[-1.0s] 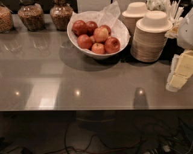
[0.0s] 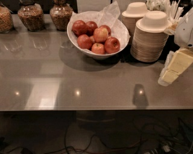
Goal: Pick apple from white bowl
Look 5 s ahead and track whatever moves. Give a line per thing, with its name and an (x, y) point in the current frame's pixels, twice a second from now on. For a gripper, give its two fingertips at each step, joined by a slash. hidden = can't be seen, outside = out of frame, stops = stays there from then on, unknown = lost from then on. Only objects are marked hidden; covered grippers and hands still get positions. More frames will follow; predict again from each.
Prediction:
robot gripper with yellow fingers: (163, 84)/(165, 31) (146, 71)/(160, 22) (134, 62)/(149, 17) (124, 55)/(139, 14) (119, 50)/(134, 14) (114, 46)/(129, 13) (112, 45)/(128, 14) (106, 44)/(121, 15) (102, 42)/(117, 18) (99, 43)/(113, 20) (96, 44)/(109, 23)

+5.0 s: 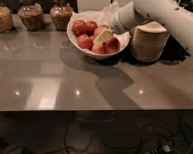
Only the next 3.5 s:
red-yellow apple: (101, 35) (101, 35) (101, 35) (101, 34) (101, 34) (102, 34) (104, 30) (108, 22)
robot gripper with yellow fingers: (96, 44)/(109, 23) (95, 45)/(107, 26) (94, 46)/(106, 27) (94, 45)/(105, 27) (95, 44)/(105, 27) (97, 43)/(105, 27) (99, 39)/(108, 23) (103, 31)/(112, 14)

